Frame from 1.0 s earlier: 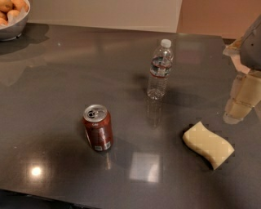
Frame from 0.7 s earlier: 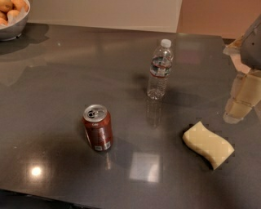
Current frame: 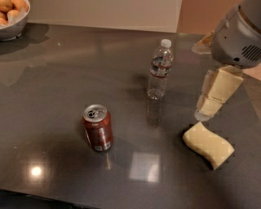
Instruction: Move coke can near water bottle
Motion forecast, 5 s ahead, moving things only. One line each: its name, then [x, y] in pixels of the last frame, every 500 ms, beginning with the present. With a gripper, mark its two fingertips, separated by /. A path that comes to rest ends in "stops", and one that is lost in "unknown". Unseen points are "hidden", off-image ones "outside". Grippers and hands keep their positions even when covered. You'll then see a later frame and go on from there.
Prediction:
red coke can: [98, 128] [98, 128] [98, 128] [98, 128] [98, 128] [99, 127] [104, 123] [108, 120] [122, 116] [142, 108] [157, 102]
robot gripper: [200, 117]/[194, 49] [169, 129]/[162, 58] [140, 146]/[133, 71] [119, 152]/[117, 81] [108, 152]/[110, 87] [103, 149]/[108, 92] [106, 139]/[110, 95] [109, 128]/[112, 98] [123, 121]/[125, 96] [141, 113]/[144, 91] [156, 106]/[160, 87]

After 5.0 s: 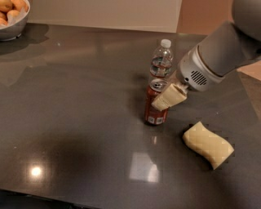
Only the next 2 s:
red coke can: [157, 102] [164, 99] [170, 97] [170, 96] [172, 96]
robot gripper: [156, 106]/[160, 87] [163, 103]/[167, 84] [168, 101]/[172, 82] stops

